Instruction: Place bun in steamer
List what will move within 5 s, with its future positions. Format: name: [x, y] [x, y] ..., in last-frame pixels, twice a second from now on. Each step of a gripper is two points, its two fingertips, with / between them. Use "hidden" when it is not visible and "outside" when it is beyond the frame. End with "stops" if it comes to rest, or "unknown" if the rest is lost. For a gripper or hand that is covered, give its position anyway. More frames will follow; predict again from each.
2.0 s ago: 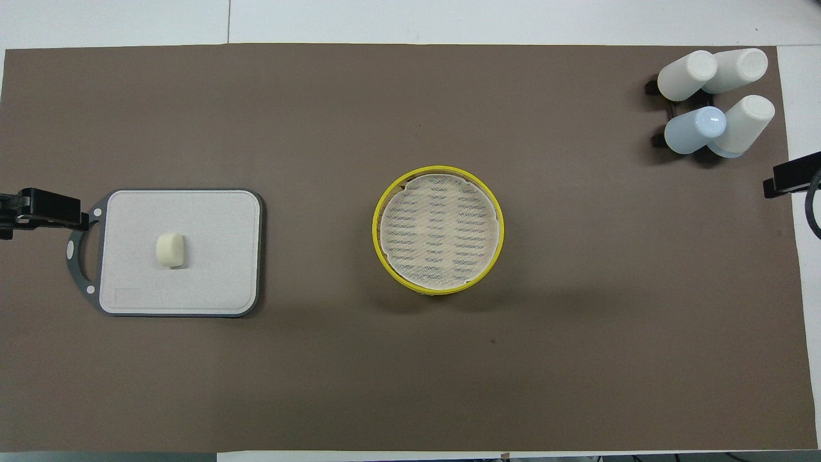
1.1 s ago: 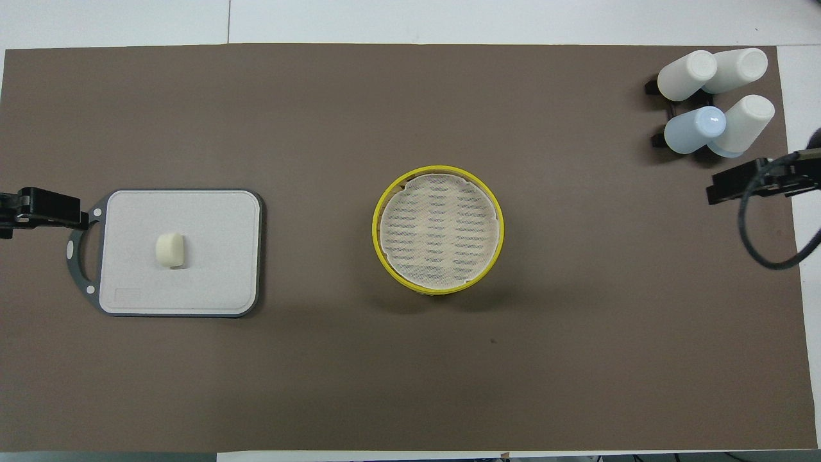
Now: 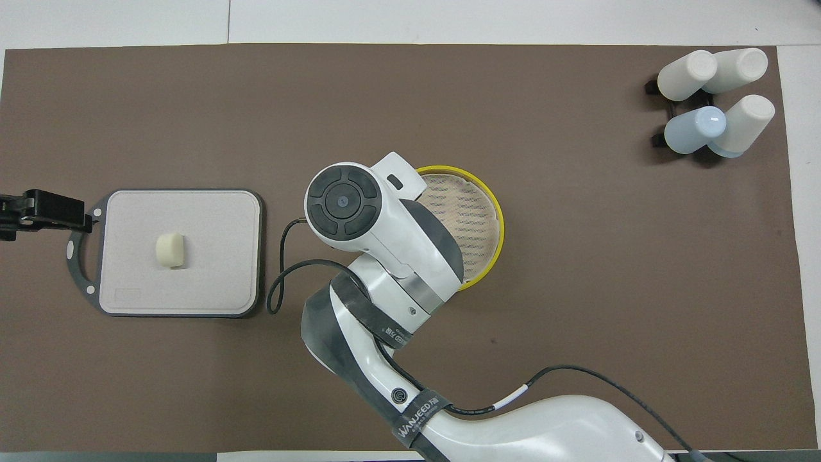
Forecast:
small white bun: [171, 250] [171, 250] [171, 250] [171, 250] [171, 250] [196, 227] [230, 195] hidden hidden hidden [419, 209]
yellow-rimmed steamer lid with white liner: [439, 230] [439, 230] [439, 230] [457, 229] hidden hidden [683, 197] [681, 197] [674, 197] [672, 198] [574, 197]
robot's left gripper: [84, 224]/[12, 232] [104, 251]/[42, 256] [166, 256]/[117, 257] [184, 248]/[139, 249] [181, 253]/[157, 253] [178, 242]/[167, 242] [294, 182]/[282, 187] [422, 210]/[411, 215] [435, 212]/[410, 222] [432, 208]/[388, 226] [256, 170]/[202, 193]
robot's right gripper: [399, 225]/[348, 225] [396, 240]/[350, 239] [385, 245]/[370, 245] [385, 242]/[379, 243] [495, 227]/[489, 228] [581, 225]/[576, 227] [605, 218]/[600, 220] [602, 219]/[597, 222] [597, 221]/[592, 223] [597, 221]/[592, 224] [546, 205]/[541, 207]

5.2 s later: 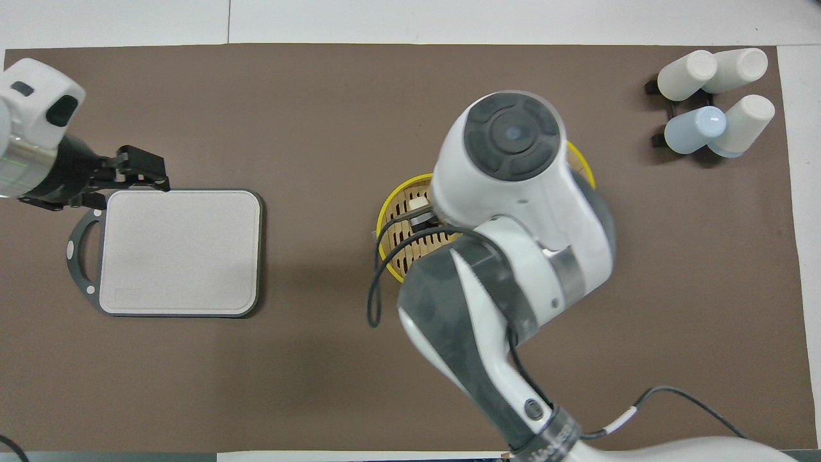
yellow-rimmed steamer lid with white liner: [526, 196] [468, 220] [448, 227] [441, 234] stops
robot's left gripper: [168, 182]/[109, 200] [81, 228]/[13, 238] [79, 238]/[7, 245] [75, 228]/[3, 235] [86, 218]/[17, 225] stops
robot's right gripper: [457, 216]/[452, 218] [385, 247]/[380, 249] [382, 253]/[378, 254] [379, 253]/[375, 255] [386, 254]/[382, 255] [383, 249]/[379, 251] [382, 248]/[378, 250] [381, 245]/[375, 247] [388, 239]/[369, 246] [451, 218]/[417, 226] [685, 224]/[613, 226]

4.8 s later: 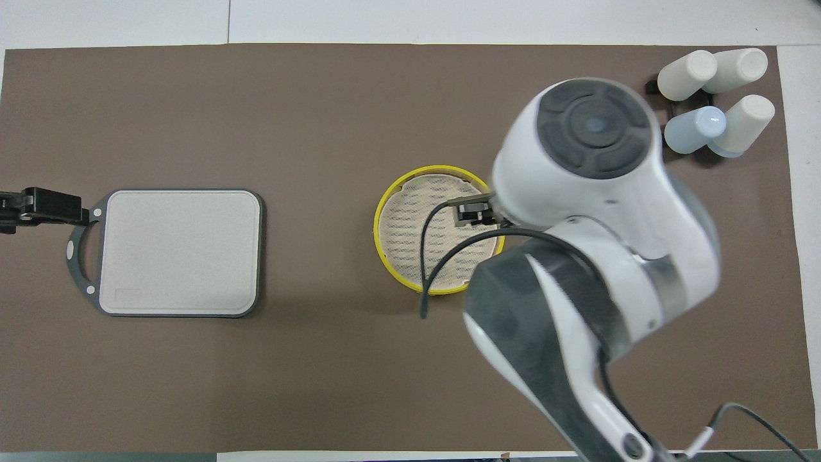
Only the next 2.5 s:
robot's right gripper: [616, 217]/[547, 218] [772, 230]/[699, 230] [768, 212]/[696, 213] [790, 196]/[717, 194] [798, 196]/[725, 193] [800, 197]/[727, 194]

